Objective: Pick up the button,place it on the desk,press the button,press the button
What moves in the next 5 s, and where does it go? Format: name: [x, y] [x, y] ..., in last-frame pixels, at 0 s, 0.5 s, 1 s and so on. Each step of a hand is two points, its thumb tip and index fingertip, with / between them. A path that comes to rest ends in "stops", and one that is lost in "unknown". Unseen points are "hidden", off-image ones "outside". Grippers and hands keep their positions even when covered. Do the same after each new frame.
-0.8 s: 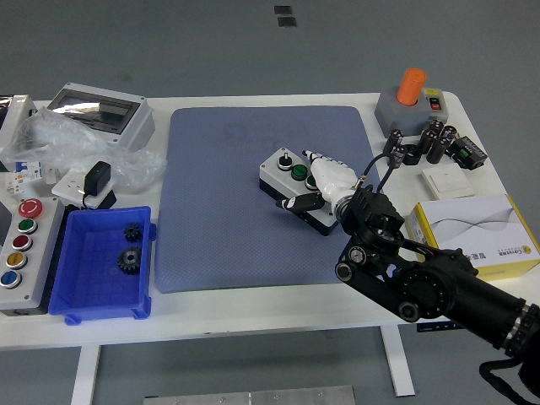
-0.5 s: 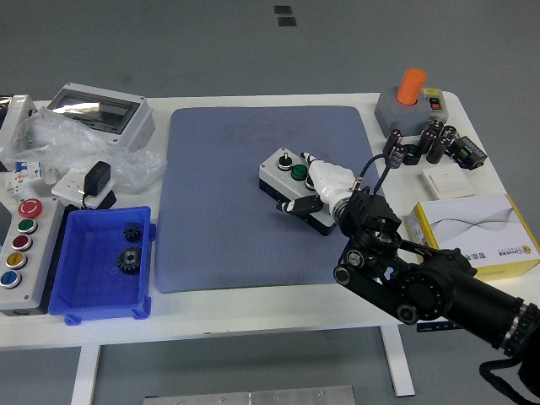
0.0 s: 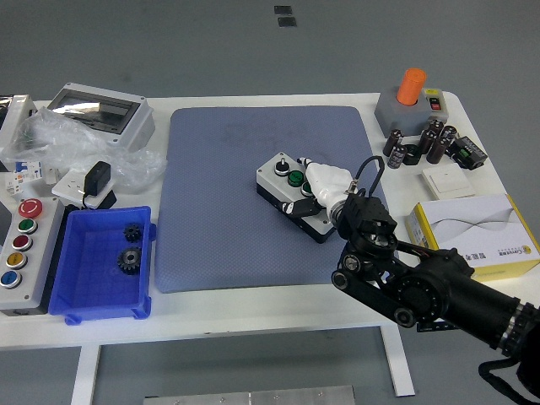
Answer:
grey four-button control box: [297, 197] [293, 186] [282, 173] [262, 171] [254, 184] [258, 189] [260, 187] [253, 187] [248, 189] stops
white five-fingered robot hand: [280, 207]/[299, 160] [277, 198]/[292, 149] [267, 190]/[275, 136] [252, 192]/[247, 136] [249, 208]/[234, 154] [253, 212]/[237, 161] [255, 210]/[238, 157] [256, 205]/[238, 152] [273, 183]/[252, 131] [294, 189]/[272, 137] [308, 199]/[288, 162]
human hand on the right: outside outside outside outside outside outside outside [177, 45]/[190, 49] [123, 64]/[131, 68] outside outside

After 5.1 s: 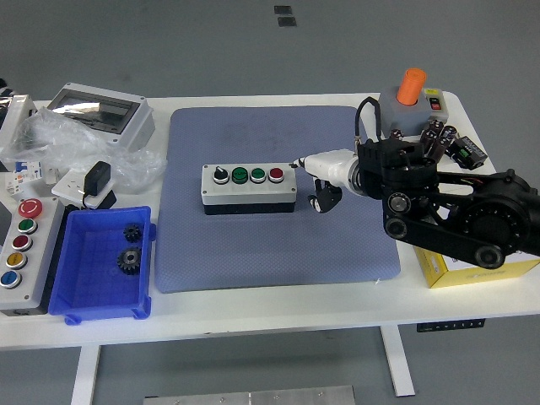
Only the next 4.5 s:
white five-fingered robot hand: [310, 198]/[290, 165] [300, 187]/[281, 165] [293, 197]/[275, 171] [286, 176]/[265, 150] [292, 119]/[281, 80] [373, 97]/[378, 68] [407, 95]/[426, 68] [428, 107]/[447, 84] [442, 112]/[462, 91] [449, 113]/[470, 93]

